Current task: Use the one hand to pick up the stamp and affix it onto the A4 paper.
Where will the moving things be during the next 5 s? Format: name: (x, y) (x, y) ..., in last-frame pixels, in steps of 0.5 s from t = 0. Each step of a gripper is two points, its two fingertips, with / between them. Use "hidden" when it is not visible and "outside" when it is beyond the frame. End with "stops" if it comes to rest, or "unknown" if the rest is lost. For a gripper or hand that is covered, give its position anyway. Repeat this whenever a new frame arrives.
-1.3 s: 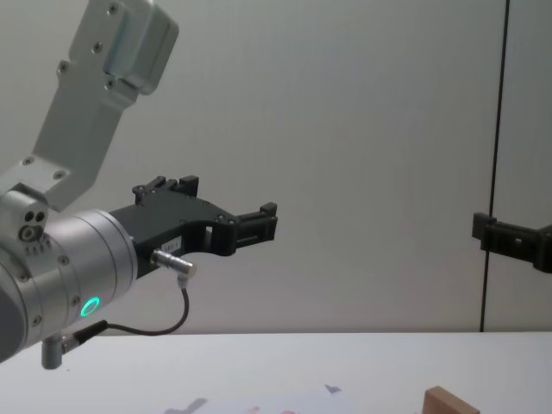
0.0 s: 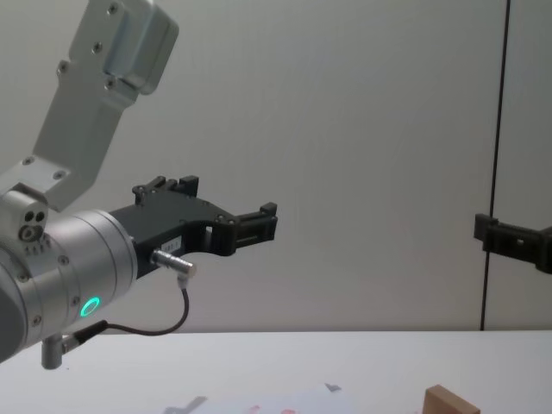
wooden block stamp: (450, 410) (450, 410) (450, 410) (450, 410) (450, 410) (450, 410) (450, 410) (447, 406) (428, 399) (363, 391) (297, 384)
right gripper: (481, 226)/(550, 204) (513, 252)/(550, 228) (499, 309)/(550, 284) (466, 361)/(538, 334) (435, 393)/(505, 362) (417, 411)/(483, 386) (427, 412)/(470, 402) (432, 412)/(466, 404) (413, 411)/(455, 399) (349, 404)/(391, 391) (284, 397)/(327, 383)

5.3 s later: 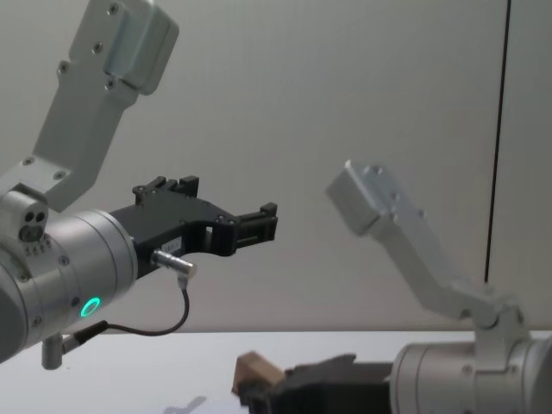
wooden block stamp: (258, 380) hidden hidden hidden (309, 358) (401, 334) (434, 349) (451, 374) (463, 399) hidden hidden
right gripper: (246, 393)/(289, 379) outside outside outside (298, 370)/(337, 358) (388, 343)/(428, 333) (421, 359)/(461, 348) (438, 385)/(479, 373) (451, 408)/(490, 394) (438, 412)/(491, 395) (432, 412)/(499, 393)

